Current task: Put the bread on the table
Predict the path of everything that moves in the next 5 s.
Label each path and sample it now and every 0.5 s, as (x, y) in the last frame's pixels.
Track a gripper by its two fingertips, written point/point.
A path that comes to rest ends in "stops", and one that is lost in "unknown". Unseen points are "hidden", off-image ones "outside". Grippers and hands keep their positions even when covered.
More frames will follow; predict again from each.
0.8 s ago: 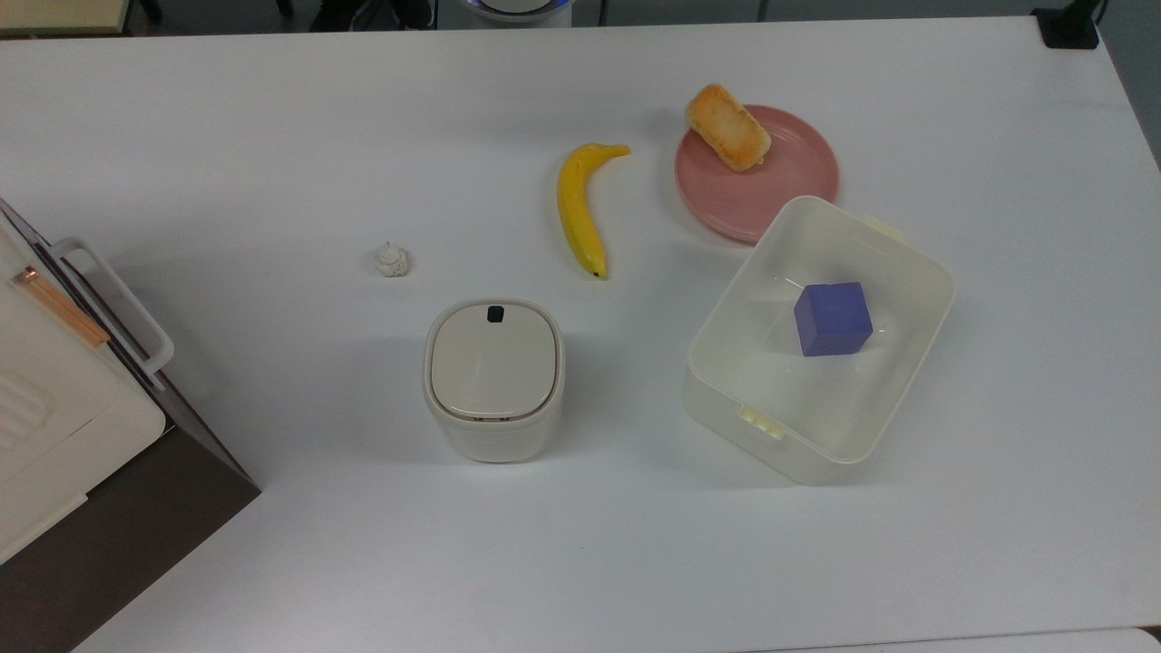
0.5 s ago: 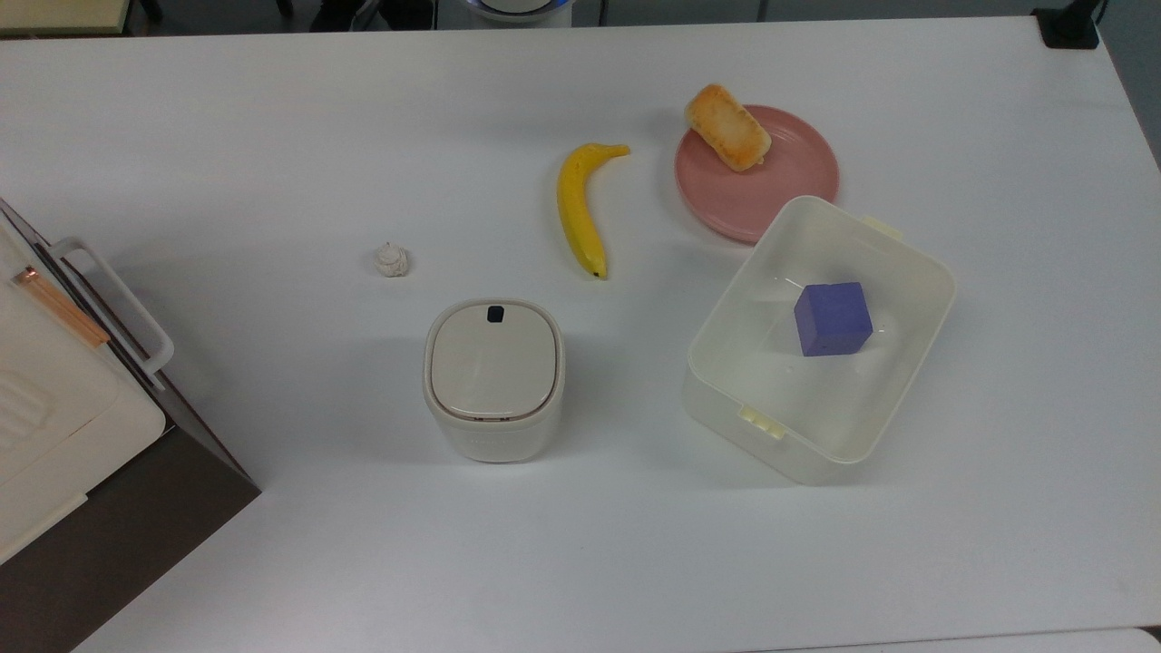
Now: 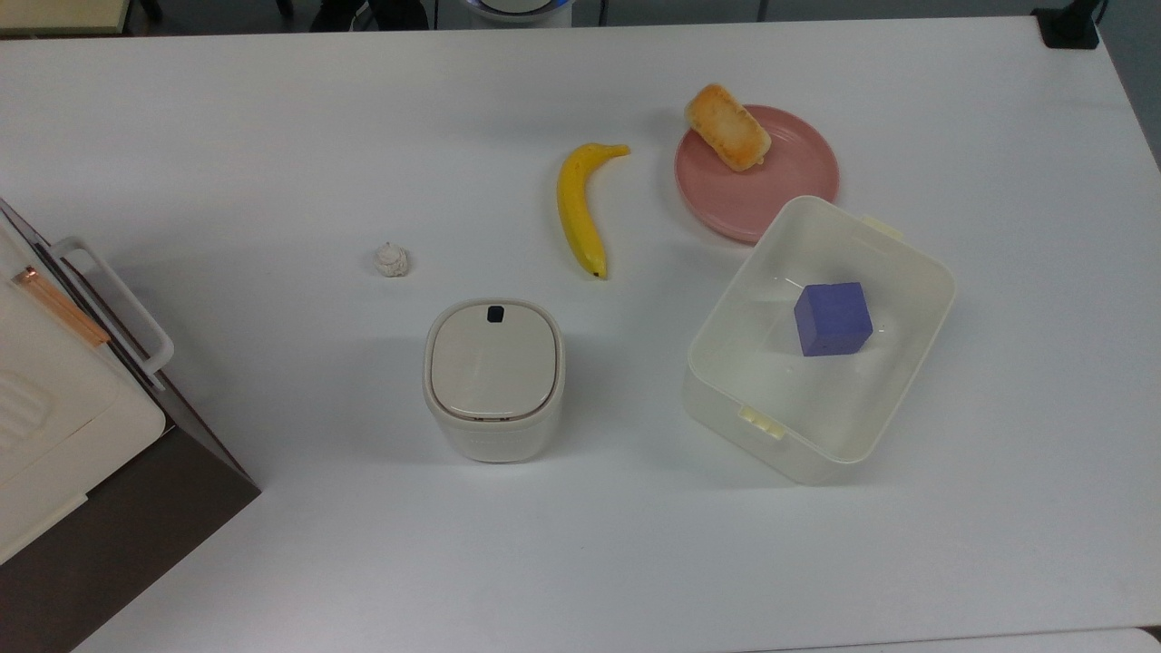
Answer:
black two-finger robot gripper: outside outside outside outside outside outside (473, 27)/(580, 29) (571, 48)/(659, 33) (674, 71)/(742, 37) (691, 89)/(754, 52) (694, 112)/(748, 82)

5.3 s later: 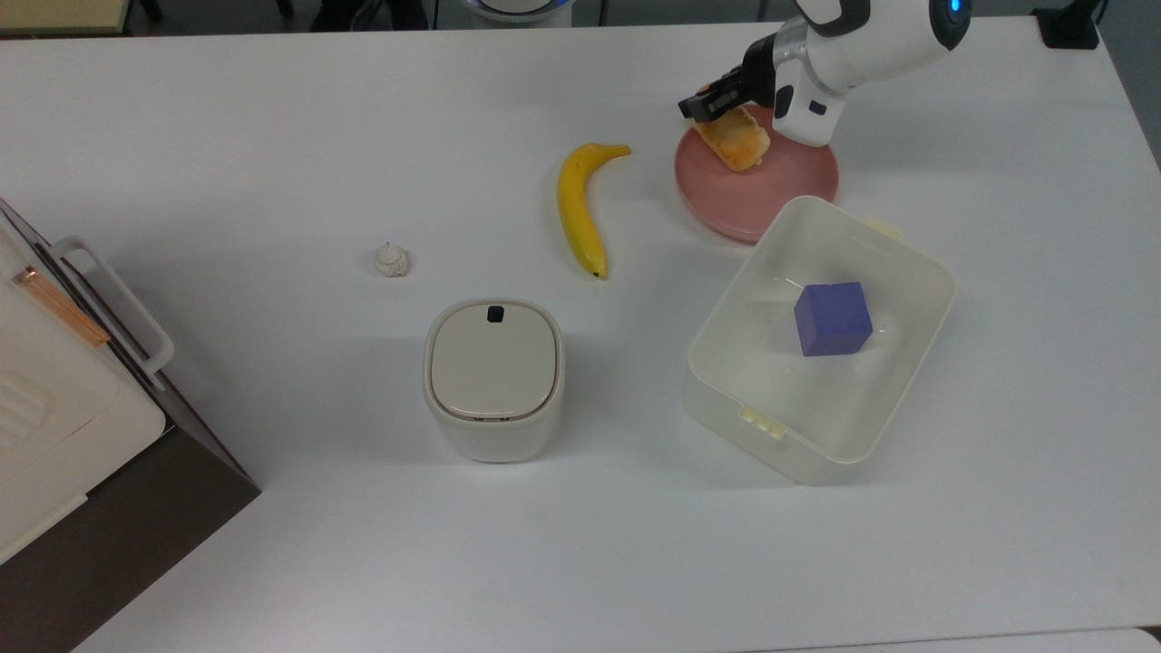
toasted bread piece: (727, 129) (721, 145) (620, 150) (540, 159) (470, 169) (455, 162) stops
black two-finger robot gripper: (698, 120)/(742, 94) (693, 126)/(734, 108) (591, 120)/(634, 110) (513, 124)/(558, 119) (445, 132)/(492, 131) (403, 107)/(516, 117) outside outside outside outside outside

